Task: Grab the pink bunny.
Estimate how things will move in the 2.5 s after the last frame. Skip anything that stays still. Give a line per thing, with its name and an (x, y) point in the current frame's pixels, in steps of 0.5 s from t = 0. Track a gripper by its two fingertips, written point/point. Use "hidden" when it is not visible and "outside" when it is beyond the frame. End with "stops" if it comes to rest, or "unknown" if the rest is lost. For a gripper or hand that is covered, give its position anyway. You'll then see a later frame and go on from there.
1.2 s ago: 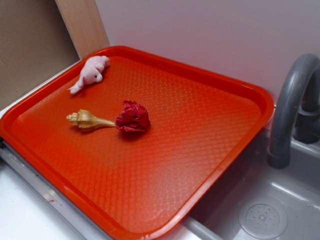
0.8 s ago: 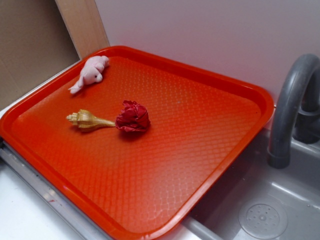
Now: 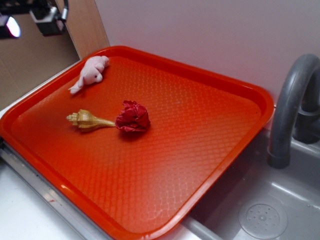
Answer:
pink plush bunny: (91, 73) (91, 73) (97, 68) (99, 57) (101, 45) (104, 34)
robot's right gripper: (16, 34)/(53, 31) (57, 62)/(86, 55) (88, 77)/(114, 70) (83, 80)/(109, 75) (94, 79)/(107, 78) (97, 51)/(106, 53)

